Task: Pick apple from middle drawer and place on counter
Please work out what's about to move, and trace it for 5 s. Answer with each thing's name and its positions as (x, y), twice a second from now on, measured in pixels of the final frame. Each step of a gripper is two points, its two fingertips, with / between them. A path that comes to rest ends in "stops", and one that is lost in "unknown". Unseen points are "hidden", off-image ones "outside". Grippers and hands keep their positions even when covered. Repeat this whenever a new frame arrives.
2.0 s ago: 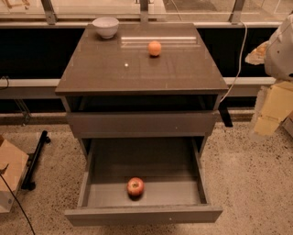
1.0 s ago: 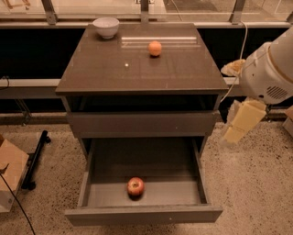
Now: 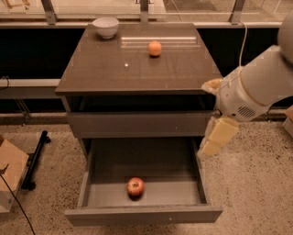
robot gripper: (202, 157)/(203, 87) (183, 161)/(187, 99) (176, 165)/(180, 106) (169, 167)/(175, 112) (158, 168)/(166, 118) (156, 170)/(164, 122) (147, 172)/(156, 125) (144, 174)/(153, 130) (140, 177)/(150, 134) (135, 182)/(145, 140) (132, 187)/(141, 149)

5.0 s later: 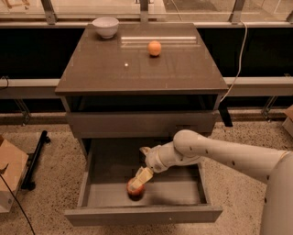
red apple: (136, 187) (136, 187) (136, 187) (136, 186) (137, 182) (136, 182) (138, 176) (145, 164) (153, 144) (162, 124) (164, 116)
robot gripper: (132, 187)/(141, 149) (130, 194)/(142, 158) (130, 197)/(144, 164) (130, 196)/(144, 170) (131, 191)/(141, 174) (131, 192)/(140, 174) (134, 186)/(141, 168) (141, 176)/(148, 154) (150, 157)/(155, 133) (159, 138)/(163, 111) (162, 131)/(166, 103)

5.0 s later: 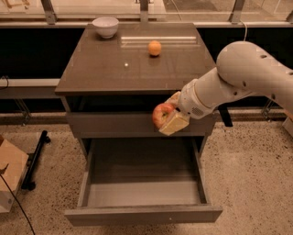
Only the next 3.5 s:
red apple: (164, 116) (168, 110) (170, 98) (173, 84) (175, 70) (174, 64) (174, 61) (174, 61)
robot gripper: (162, 131)/(166, 103) (163, 125)/(169, 98) (164, 112)/(173, 87) (165, 97)/(176, 74) (166, 82)/(179, 61) (166, 75)/(179, 56) (164, 70)/(179, 54) (165, 70)/(180, 55)

